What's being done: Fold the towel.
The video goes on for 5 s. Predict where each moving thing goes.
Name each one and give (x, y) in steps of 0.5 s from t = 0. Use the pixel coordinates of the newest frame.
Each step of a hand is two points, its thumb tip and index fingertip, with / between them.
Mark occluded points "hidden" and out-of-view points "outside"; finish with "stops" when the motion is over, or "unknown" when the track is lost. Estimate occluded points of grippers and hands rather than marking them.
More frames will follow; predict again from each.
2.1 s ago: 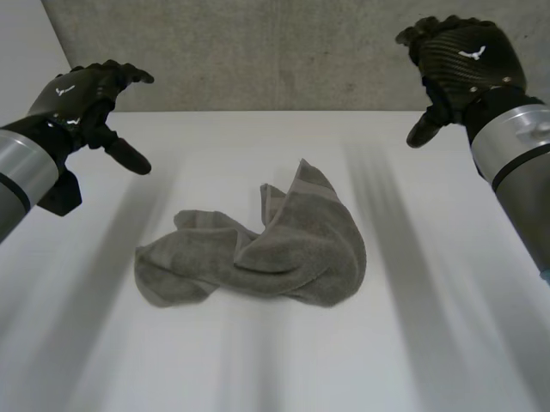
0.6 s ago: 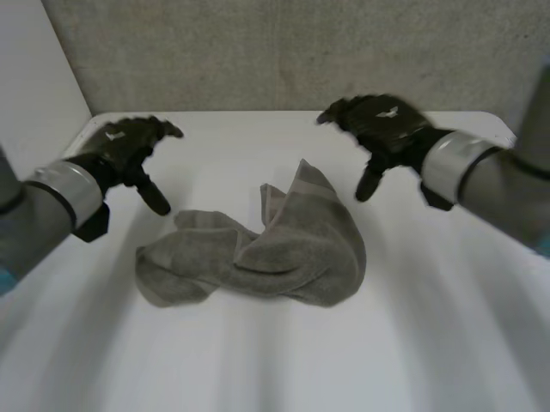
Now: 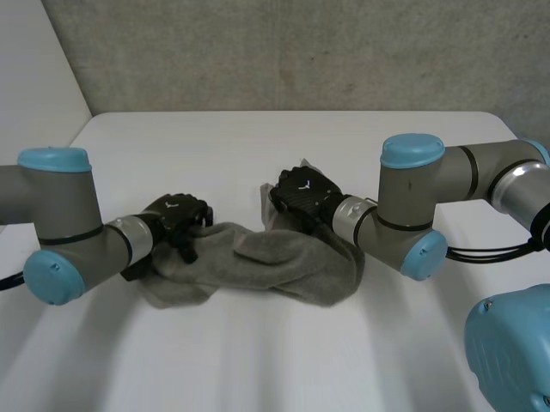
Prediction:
gray towel: (260, 250) (260, 250) (260, 250) (259, 248) (287, 267) (289, 268) (290, 268) (292, 271) (290, 271) stops
left robot hand: (192, 259)/(210, 223) (188, 262)/(213, 221) (192, 259)/(214, 218) (193, 266)/(218, 227) (194, 270)/(220, 229) (197, 267)/(219, 229) (193, 259)/(211, 240) (187, 276)/(210, 258) (177, 281)/(201, 260) (169, 271)/(196, 246) (176, 270)/(211, 239)
right robot hand: (308, 230)/(276, 206) (327, 240)/(288, 211) (321, 231)/(281, 186) (315, 229)/(287, 208) (382, 274)/(352, 247) (386, 268)/(344, 218) (381, 260)/(359, 237) (413, 282)/(370, 243) (401, 286)/(355, 245) (364, 281)/(333, 256) (364, 291)/(337, 266)

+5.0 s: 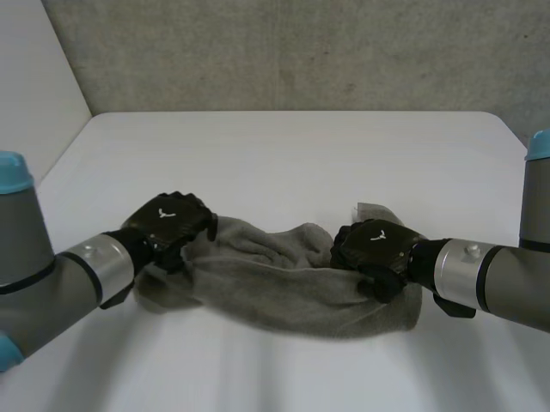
gray towel: (287, 274) (288, 275) (289, 276) (290, 277) (284, 229) (272, 121) (275, 209) (274, 218) (276, 215) (279, 211) (294, 205)
left robot hand: (176, 270)/(211, 239) (189, 274)/(220, 243) (203, 279)/(229, 248) (216, 283)/(237, 252) (202, 187)/(219, 166) (161, 99)/(178, 73) (173, 259)/(195, 228) (163, 254)/(183, 225) (162, 259)/(182, 231) (161, 268)/(180, 240) (156, 257)/(174, 230)
right robot hand: (364, 291)/(337, 266) (371, 292)/(343, 267) (377, 293)/(348, 269) (383, 294)/(354, 270) (384, 206)/(358, 185) (386, 98)/(366, 69) (372, 260)/(347, 232) (376, 263)/(346, 229) (388, 250)/(363, 222) (413, 230)/(395, 211) (459, 241)/(443, 223)

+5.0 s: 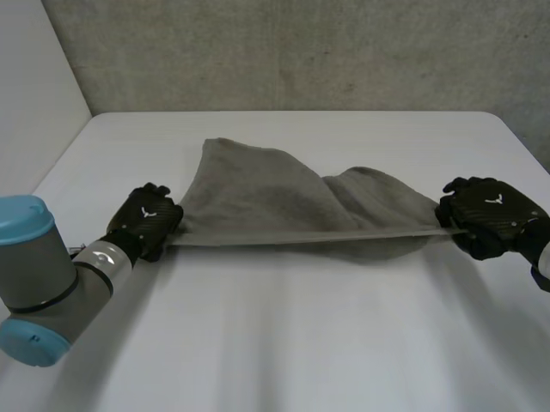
gray towel: (294, 205) (292, 198) (283, 188) (251, 25) (280, 186) (305, 216) (299, 238) (295, 236) (293, 235) (290, 235) (287, 235)
left robot hand: (156, 257)/(174, 230) (108, 189)/(125, 163) (117, 137)/(132, 116) (45, 41)/(57, 4) (139, 207)/(158, 181) (105, 203)/(131, 172) (142, 217)/(163, 191) (151, 210)/(168, 187) (152, 217)/(172, 184) (150, 229)/(174, 179) (148, 241)/(176, 174)
right robot hand: (459, 241)/(443, 223) (488, 189)/(470, 172) (439, 142)/(422, 122) (467, 14)/(450, 0) (438, 220)/(424, 200) (522, 174)/(513, 155) (472, 205)/(458, 185) (451, 208)/(435, 186) (452, 221)/(436, 199) (458, 243)/(442, 223) (464, 264)/(449, 246)

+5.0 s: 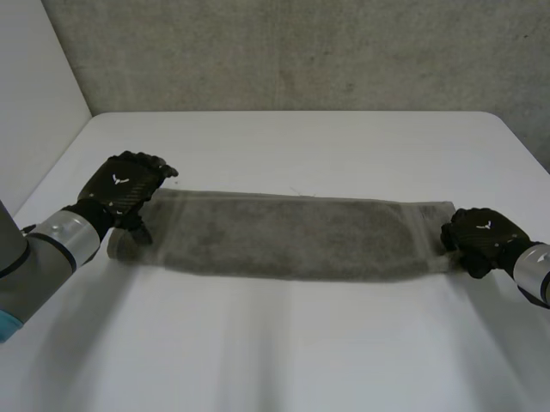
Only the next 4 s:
gray towel: (287, 235) (368, 245) (301, 249) (292, 253) (292, 253) (296, 262) (300, 272) (302, 278) (303, 279)
left robot hand: (148, 241)/(176, 174) (143, 244)/(171, 175) (143, 244)/(169, 174) (191, 235)/(217, 161) (217, 245)/(245, 170) (212, 238)/(238, 161) (201, 225)/(223, 147) (206, 203)/(222, 121) (252, 271)/(275, 192)
right robot hand: (464, 264)/(449, 246) outside (249, 252)/(219, 215) (353, 260)/(307, 208) (380, 277)/(356, 248) (334, 292)/(310, 268) (274, 307)/(244, 281) (323, 311)/(266, 252) (357, 320)/(322, 247)

